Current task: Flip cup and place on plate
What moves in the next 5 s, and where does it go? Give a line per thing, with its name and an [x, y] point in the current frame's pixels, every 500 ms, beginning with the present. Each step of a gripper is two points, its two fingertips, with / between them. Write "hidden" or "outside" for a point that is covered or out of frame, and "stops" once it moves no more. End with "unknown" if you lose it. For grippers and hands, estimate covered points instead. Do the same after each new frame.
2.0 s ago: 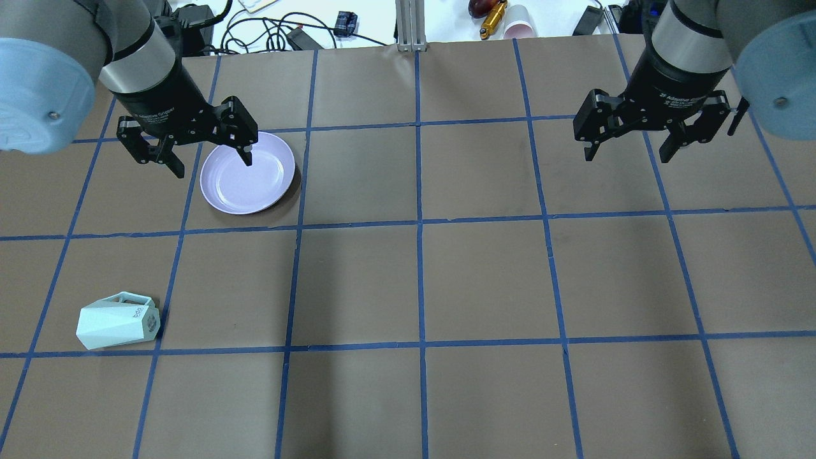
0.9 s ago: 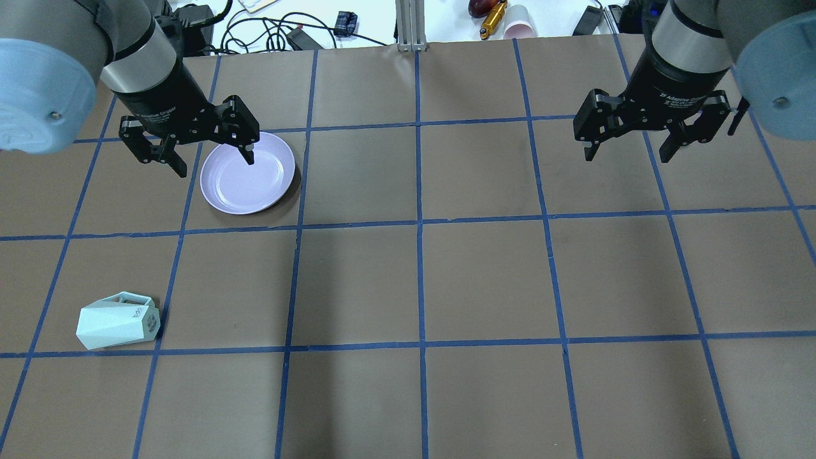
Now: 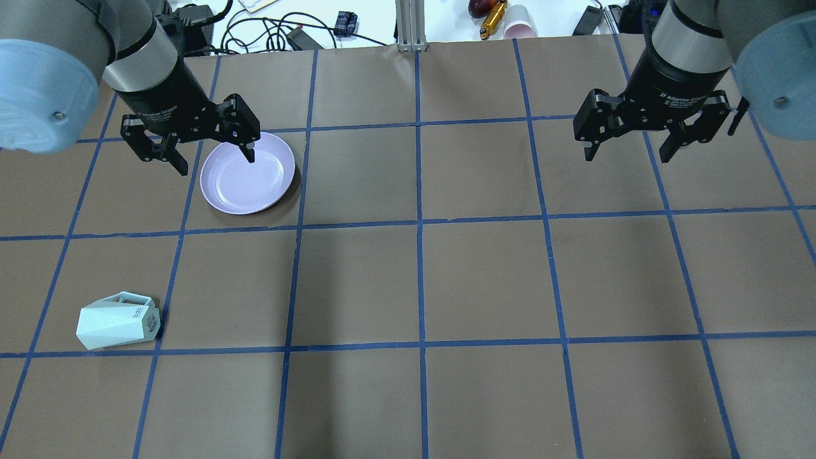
robot's left gripper: [190, 170]/[251, 158] [191, 169]/[251, 156] [191, 168]/[251, 156] [191, 169]/[252, 157] [191, 168]/[252, 156] [189, 168]/[249, 156] [186, 168]/[246, 157] [157, 163]/[218, 151] [137, 160]/[197, 151] [91, 169]/[151, 159] [12, 194]/[68, 186]

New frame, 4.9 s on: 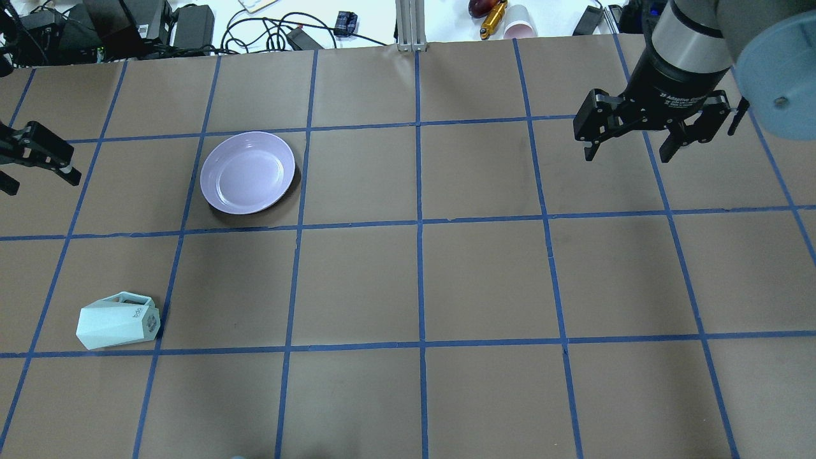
mint green faceted cup: [119, 321] [119, 321] [119, 321] [119, 321] [119, 321] [119, 321] [119, 321] [119, 321] [119, 319] [100, 311] [81, 286]
robot's left gripper: [21, 190]/[78, 181] outside/[39, 227] [16, 266]/[53, 258] [38, 297]/[69, 289] [59, 309]/[86, 300] [80, 310]/[104, 300] [91, 319]/[114, 306] [103, 320]/[123, 305] [113, 316]/[122, 309] [95, 301]/[101, 297] [76, 281]/[78, 279]

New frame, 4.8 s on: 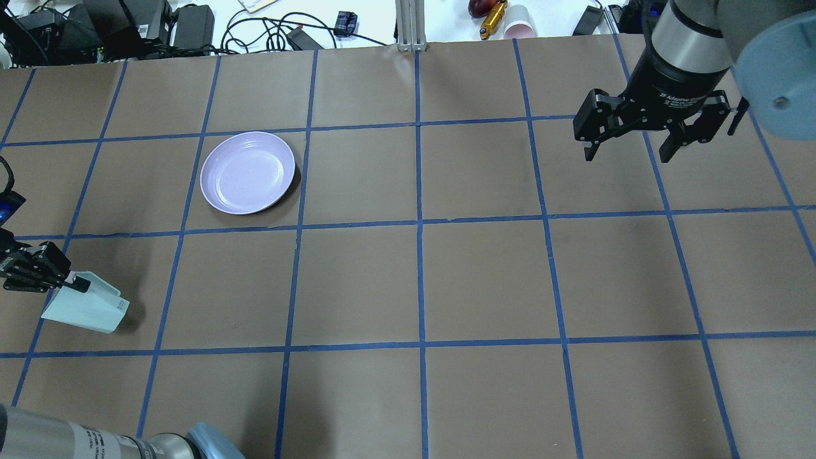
mint green faceted cup: [87, 303] [73, 262] [71, 217] [101, 165] [159, 138] [195, 146] [219, 153] [228, 158] [233, 165] stops
robot's left gripper: [86, 290]/[88, 288] [61, 257]/[64, 255] [76, 204]/[80, 203] [116, 150]/[120, 150] [176, 126]/[180, 127] [216, 140]/[220, 141] [235, 146]/[238, 147] [241, 152]/[244, 154] [245, 161]/[248, 163] [236, 157]/[259, 167] [225, 141]/[262, 154]

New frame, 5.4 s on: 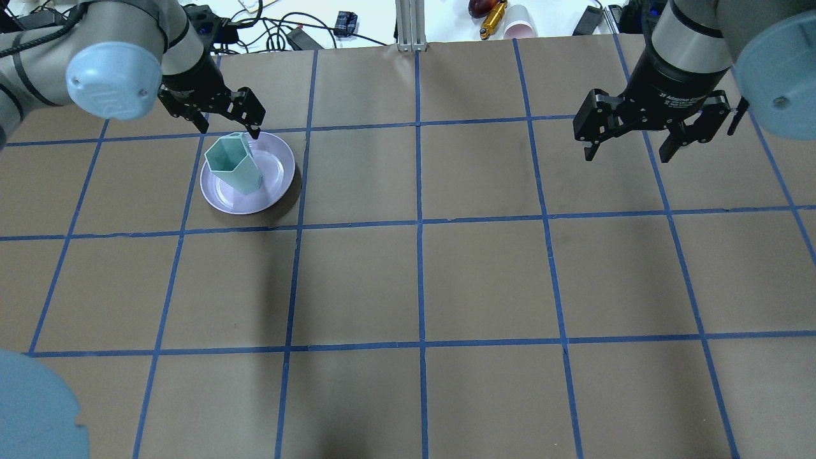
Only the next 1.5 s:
robot's left gripper: [209, 130]/[256, 135] [187, 124]/[242, 122] [175, 137]/[235, 128] [174, 149]/[236, 137]

